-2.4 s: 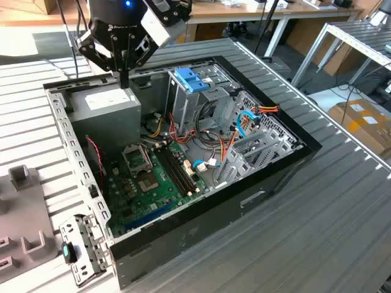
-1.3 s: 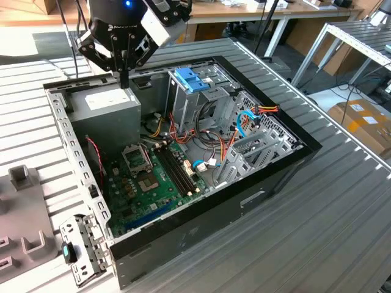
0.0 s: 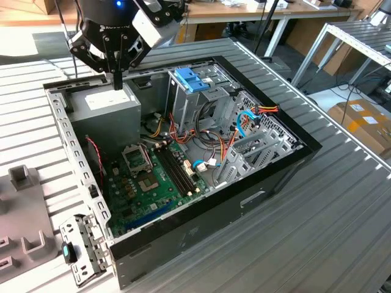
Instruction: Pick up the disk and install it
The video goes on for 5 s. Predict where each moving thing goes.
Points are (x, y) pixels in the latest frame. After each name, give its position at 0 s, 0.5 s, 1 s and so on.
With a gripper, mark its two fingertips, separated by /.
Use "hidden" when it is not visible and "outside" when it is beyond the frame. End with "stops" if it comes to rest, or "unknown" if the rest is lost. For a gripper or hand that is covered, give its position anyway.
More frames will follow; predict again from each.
gripper: (117, 88)/(117, 88) (112, 89)/(112, 89) (107, 90)/(106, 90) (102, 91)/(102, 91) (96, 92)/(96, 93) (88, 94)/(88, 94) (82, 95)/(82, 96) (74, 97)/(74, 97) (68, 99)/(67, 99) (60, 100)/(60, 100) (50, 102)/(50, 102)

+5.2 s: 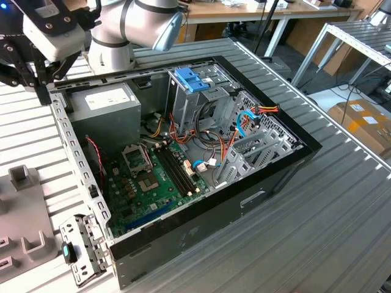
gripper: (46, 103)/(45, 103) (37, 105)/(36, 105) (21, 109)/(21, 109) (11, 111)/(11, 111) outside outside outside outside outside outside outside

